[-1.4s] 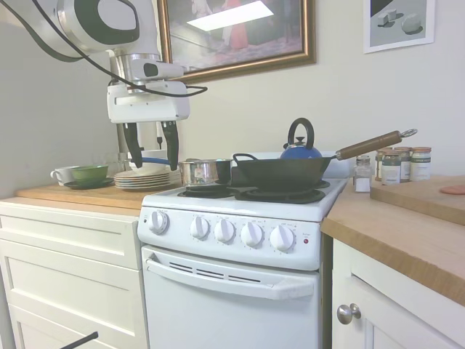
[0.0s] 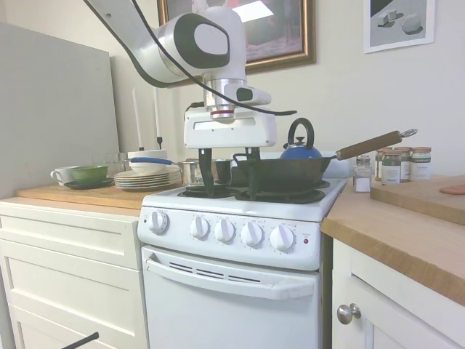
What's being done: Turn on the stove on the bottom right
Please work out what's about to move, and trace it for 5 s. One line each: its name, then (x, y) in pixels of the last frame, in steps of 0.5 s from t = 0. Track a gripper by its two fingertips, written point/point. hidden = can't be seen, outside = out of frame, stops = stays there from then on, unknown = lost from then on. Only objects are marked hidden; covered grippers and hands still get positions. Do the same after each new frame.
gripper: (247, 194)/(214, 191) (272, 208)/(236, 205) (268, 215)/(240, 214) (266, 215)/(252, 215) (271, 219)/(266, 219) (279, 219)/(279, 219) (285, 226)/(285, 226) (284, 227)/(284, 227) (282, 227)/(282, 227) (277, 227)/(277, 227) (276, 228)/(276, 228)

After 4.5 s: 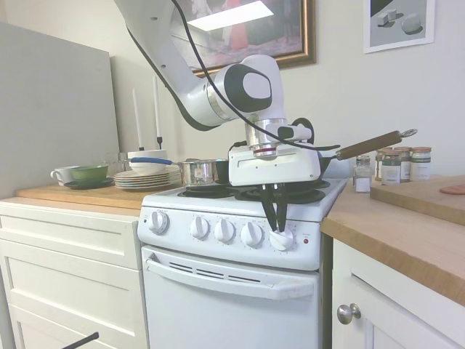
gripper: (277, 227)/(277, 227) (276, 228)/(276, 228) (274, 229)/(274, 229) (272, 229)/(272, 229) (271, 235)/(271, 235) (272, 245)/(272, 245) (274, 246)/(274, 246) (273, 250)/(273, 250) (272, 252)/(272, 252) (268, 248)/(268, 248) (257, 227)/(257, 227)

